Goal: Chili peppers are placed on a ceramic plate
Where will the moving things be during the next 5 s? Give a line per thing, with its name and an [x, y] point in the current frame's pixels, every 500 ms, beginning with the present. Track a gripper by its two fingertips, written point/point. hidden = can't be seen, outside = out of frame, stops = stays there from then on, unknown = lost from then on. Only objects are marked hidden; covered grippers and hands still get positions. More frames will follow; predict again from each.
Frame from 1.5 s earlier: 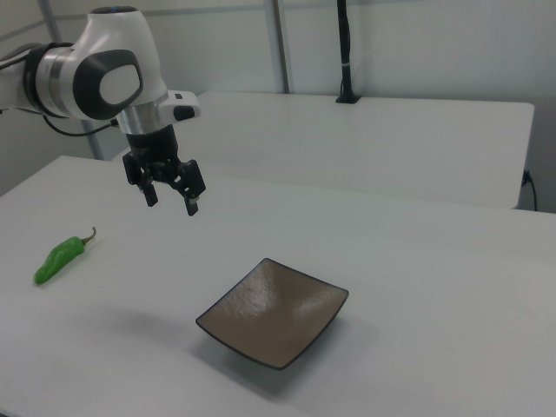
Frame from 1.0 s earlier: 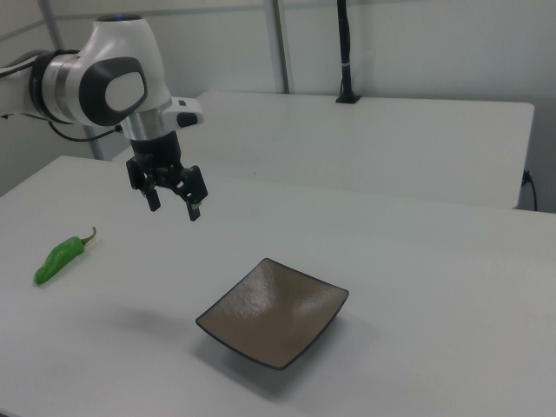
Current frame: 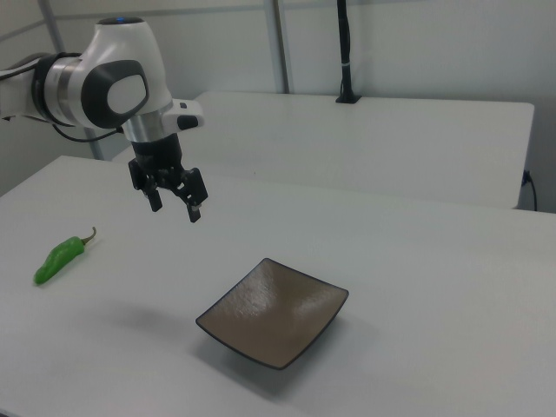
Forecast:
green chili pepper: [61, 258] [61, 258] [61, 258] [61, 258] [61, 258] [61, 258] [62, 256] [65, 251] [73, 244] [114, 230] [157, 222]
gripper: [195, 220]/[160, 210] [182, 220]/[151, 209] [143, 218]/[114, 207] [75, 230]/[48, 217] [57, 248]/[31, 235] [69, 255]/[44, 242] [70, 260]/[56, 253] [70, 258]/[60, 254] [81, 246]/[70, 243] [110, 231]/[98, 230] [167, 221]/[155, 220]

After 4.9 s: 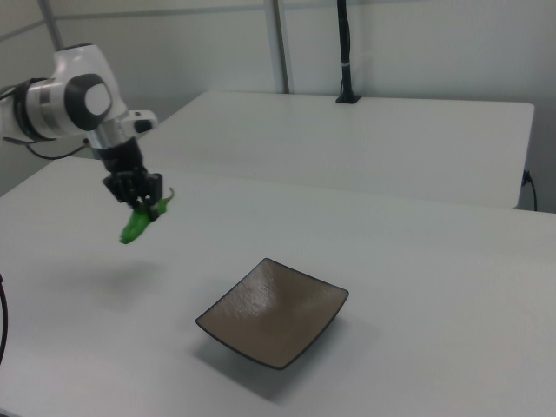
green chili pepper: [144, 219] [192, 231] [239, 243] [253, 265] [258, 284] [262, 298] [267, 311] stops
gripper: [155, 220]/[143, 219] [206, 225]/[192, 225] [255, 242]/[239, 244] [265, 269]/[248, 271] [271, 279]/[249, 282] [281, 271]/[237, 276] [265, 249]/[225, 248] [211, 201]/[173, 195] [178, 192]/[141, 186] [167, 190]/[130, 185] [163, 193]/[125, 188]

